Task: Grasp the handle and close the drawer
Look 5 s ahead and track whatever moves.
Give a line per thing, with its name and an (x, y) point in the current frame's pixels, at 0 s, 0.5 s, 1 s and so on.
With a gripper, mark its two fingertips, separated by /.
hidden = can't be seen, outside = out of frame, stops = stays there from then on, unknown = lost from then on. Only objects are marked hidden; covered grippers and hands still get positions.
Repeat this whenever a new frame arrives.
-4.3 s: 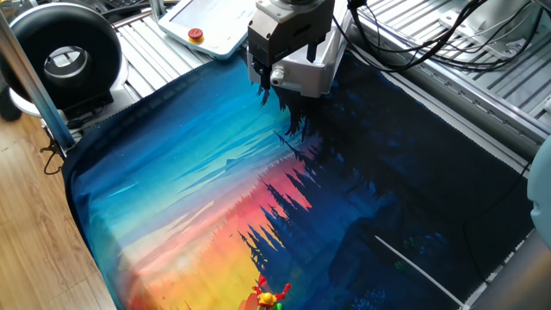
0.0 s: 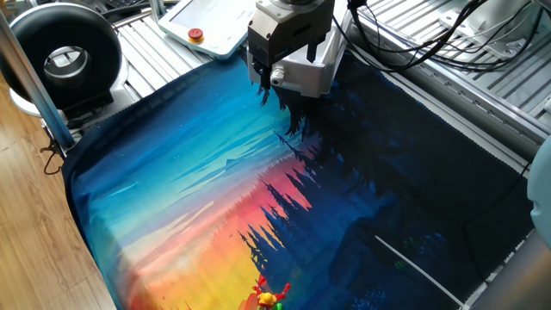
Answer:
gripper: (266, 84)/(310, 59) (267, 84)/(310, 59) (261, 87)/(308, 66) (269, 88)/(285, 84) (273, 89)/(276, 88) (272, 85)/(276, 86) (303, 81)/(307, 81) (296, 70)/(299, 70) (288, 60)/(292, 60) (281, 49)/(284, 49) (266, 47)/(270, 47)

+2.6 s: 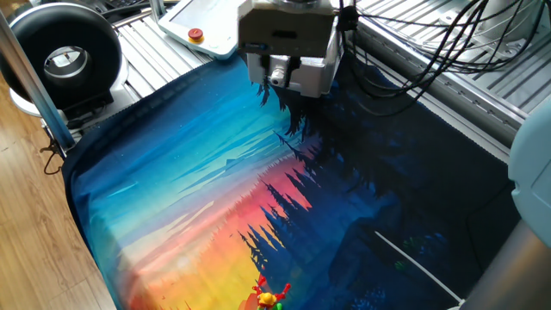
gripper: (275, 85)/(279, 85) (304, 81)/(308, 81) (294, 68)/(298, 68) (288, 59)/(291, 58) (279, 49)/(283, 49) (265, 46)/(268, 47) (255, 40)/(258, 41) (239, 39)/(242, 40) (231, 44)/(234, 45) (223, 43)/(226, 44) (214, 39)/(218, 40)

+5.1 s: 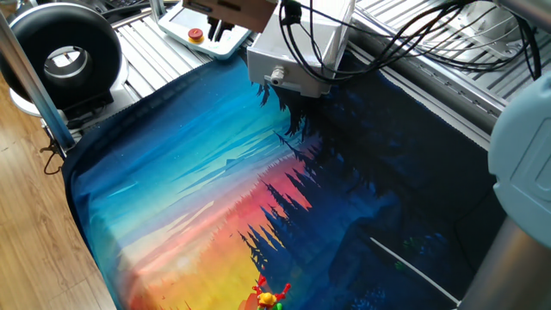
gripper: (212, 37)/(215, 38) (224, 36)/(227, 37) (234, 38)/(245, 39) (230, 41)/(237, 42) (212, 40)/(215, 41) (232, 58)/(235, 58) (251, 62)/(262, 60) (267, 62)/(272, 62) (266, 70)/(277, 72) (263, 73)/(296, 76) (264, 75)/(297, 77)

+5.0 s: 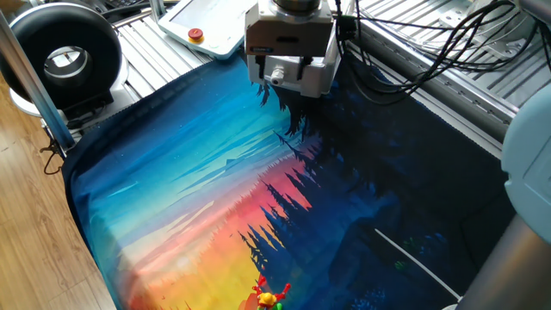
white plastic drawer with knob: (294, 57) (294, 56) (296, 55) (297, 54) (297, 54) (297, 54) (297, 54) (297, 54) (298, 53) (300, 51) (304, 47)
gripper: (264, 75)/(297, 77) (257, 72)/(300, 74) (254, 69)/(297, 72) (255, 69)/(297, 71) (267, 72)/(290, 73) (272, 74)/(293, 76) (282, 76)/(286, 77) (280, 77)/(283, 77) (282, 78)/(285, 78) (284, 76)/(287, 76) (290, 69)/(293, 69)

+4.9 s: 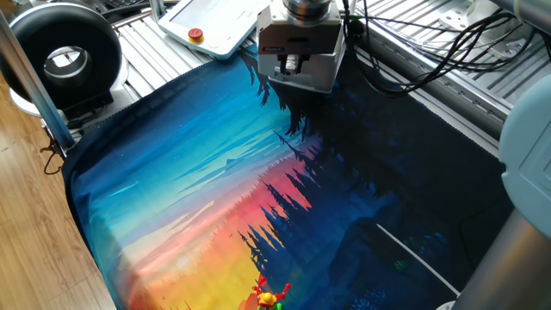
gripper: (289, 70)/(292, 70) (292, 64)/(296, 64) (293, 61)/(296, 60) (294, 65)/(297, 65) (298, 68)/(301, 68) (299, 70)/(302, 70) (298, 69)/(301, 69) (298, 66)/(301, 66) (292, 67)/(295, 67) (282, 65)/(290, 65) (273, 63)/(293, 62)

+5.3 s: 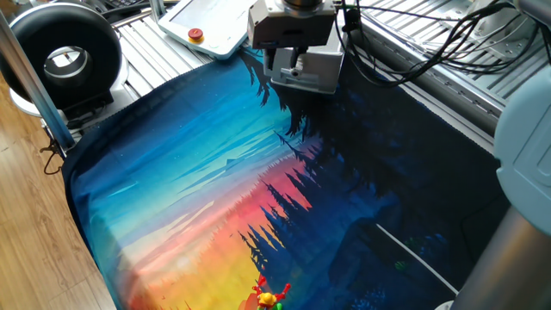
gripper: (271, 65)/(292, 64) (268, 66)/(289, 66) (270, 66)/(290, 65) (269, 71)/(299, 68) (277, 73)/(308, 69) (282, 75)/(313, 70) (282, 82)/(312, 77) (283, 86)/(313, 81) (297, 86)/(307, 84) (299, 84)/(302, 84) (288, 81)/(291, 81)

